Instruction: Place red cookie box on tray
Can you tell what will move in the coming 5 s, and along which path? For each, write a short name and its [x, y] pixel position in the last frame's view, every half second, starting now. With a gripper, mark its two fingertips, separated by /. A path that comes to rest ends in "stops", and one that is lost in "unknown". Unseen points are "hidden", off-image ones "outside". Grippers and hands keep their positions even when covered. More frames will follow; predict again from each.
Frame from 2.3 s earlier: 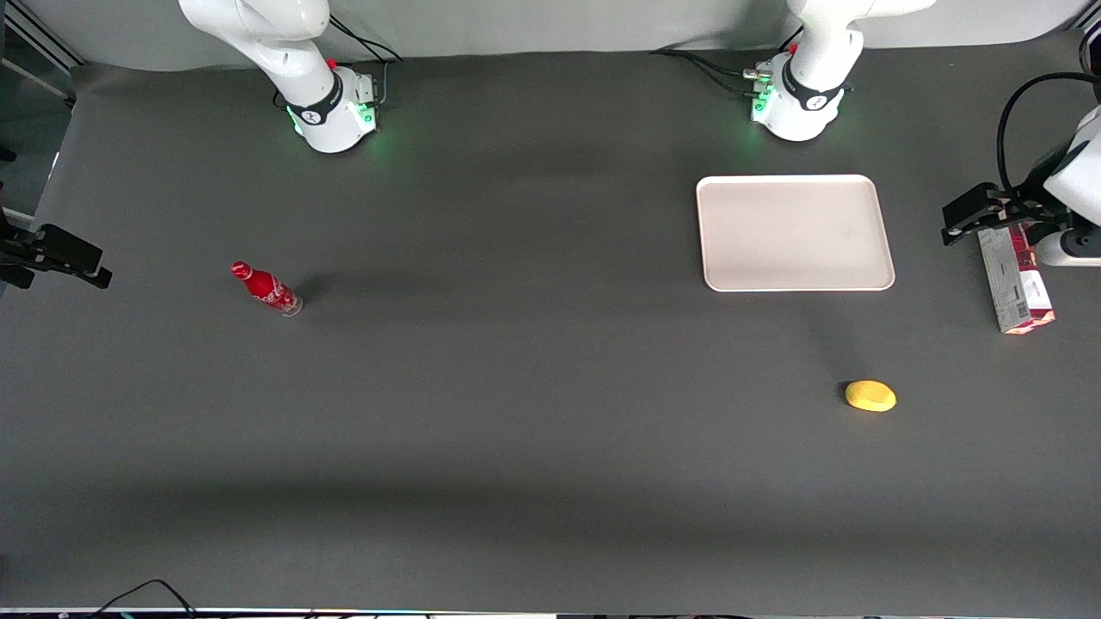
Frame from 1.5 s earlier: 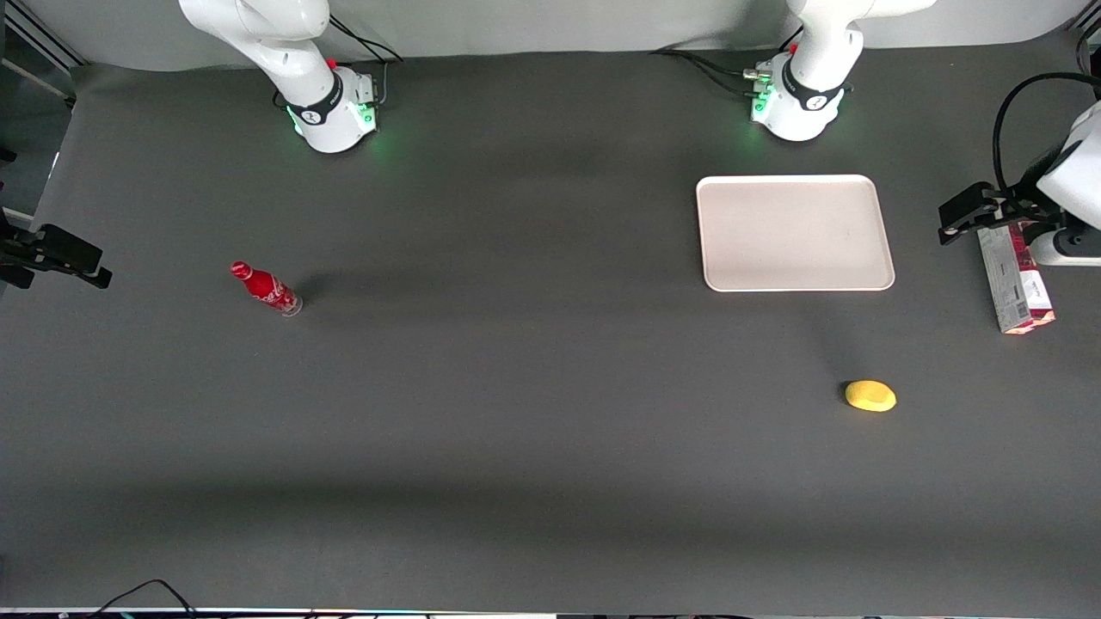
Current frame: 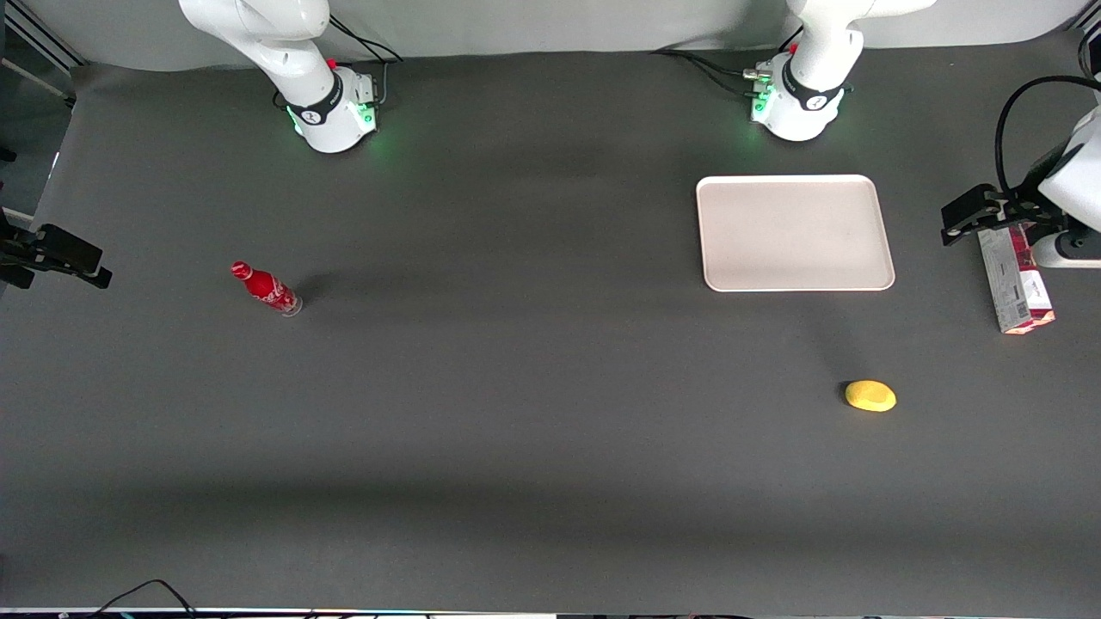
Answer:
red cookie box: [1015, 270] [1015, 270] [1015, 270] [1015, 270] [1015, 270] [1015, 269] [1018, 271] [1061, 266] [1087, 251] [1058, 233] [1029, 215]
gripper: [947, 238]/[1025, 238] [1061, 234]/outside [1097, 242]/outside [1046, 257]/[1099, 254] [1009, 257]/[1053, 251] [985, 256]/[1025, 249] [991, 258]/[1004, 256] [1040, 278]/[1048, 276] outside outside [1007, 200]/[1016, 199]

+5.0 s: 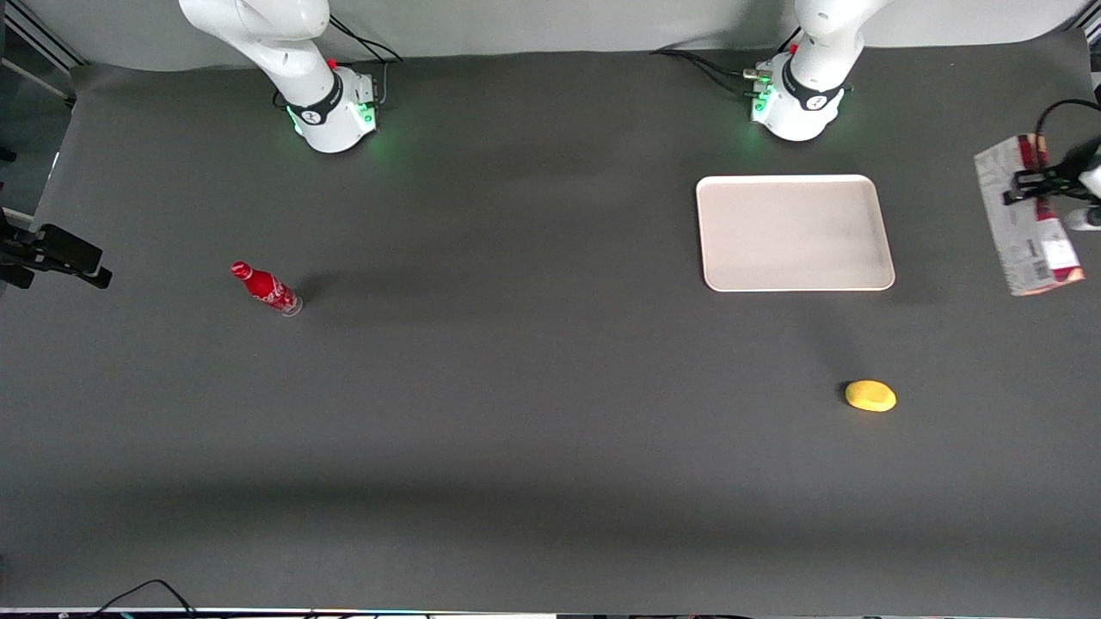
red cookie box: [1029, 215] [964, 215] [905, 217] [884, 230] [878, 231] stops
gripper: [1007, 200]/[1016, 199] [931, 198]/[939, 198] [892, 202]/[900, 203] [869, 216]/[877, 217] [863, 216]/[876, 217] [852, 213]/[894, 216] [867, 222]/[911, 225] [931, 243]/[989, 246] [973, 289]/[1041, 296] [925, 280]/[992, 284] [936, 238]/[1006, 238]

